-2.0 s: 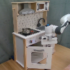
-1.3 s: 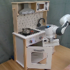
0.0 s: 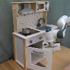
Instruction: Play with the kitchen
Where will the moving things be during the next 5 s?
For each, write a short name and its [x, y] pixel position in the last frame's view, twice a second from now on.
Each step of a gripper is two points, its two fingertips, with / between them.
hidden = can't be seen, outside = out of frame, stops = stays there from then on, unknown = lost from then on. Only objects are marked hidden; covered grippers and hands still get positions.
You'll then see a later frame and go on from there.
gripper: [52, 53]/[52, 53] [52, 55]/[52, 55] [53, 53]/[53, 53] [51, 51]/[54, 52] [48, 50]/[56, 51] [47, 47]/[54, 49] [47, 44]/[54, 47] [46, 42]/[52, 45] [45, 40]/[51, 43] [47, 38]/[52, 41] [48, 36]/[53, 39]

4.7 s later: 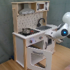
gripper: [47, 37]/[52, 40] [48, 36]/[53, 39] [49, 36]/[54, 39] [50, 36]/[53, 39] [50, 36]/[53, 40] [49, 36]/[51, 40] [48, 35]/[49, 40] [47, 35]/[48, 40] [46, 35]/[46, 40] [45, 36]/[45, 40] [45, 36]/[44, 41]

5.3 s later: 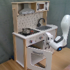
gripper: [44, 35]/[43, 40] [43, 34]/[43, 39] [43, 36]/[43, 41] [41, 36]/[42, 41] [40, 35]/[41, 40] [40, 36]/[40, 39] [40, 38]/[40, 38] stops

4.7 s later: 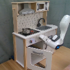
gripper: [40, 38]/[40, 38] [40, 38]/[40, 38] [40, 38]/[40, 38] [40, 38]/[40, 38] [40, 38]/[40, 38] [40, 38]/[40, 38] [40, 38]/[40, 38] [39, 39]/[41, 38] [38, 41]/[42, 39] [38, 41]/[42, 40] [39, 40]/[43, 39]

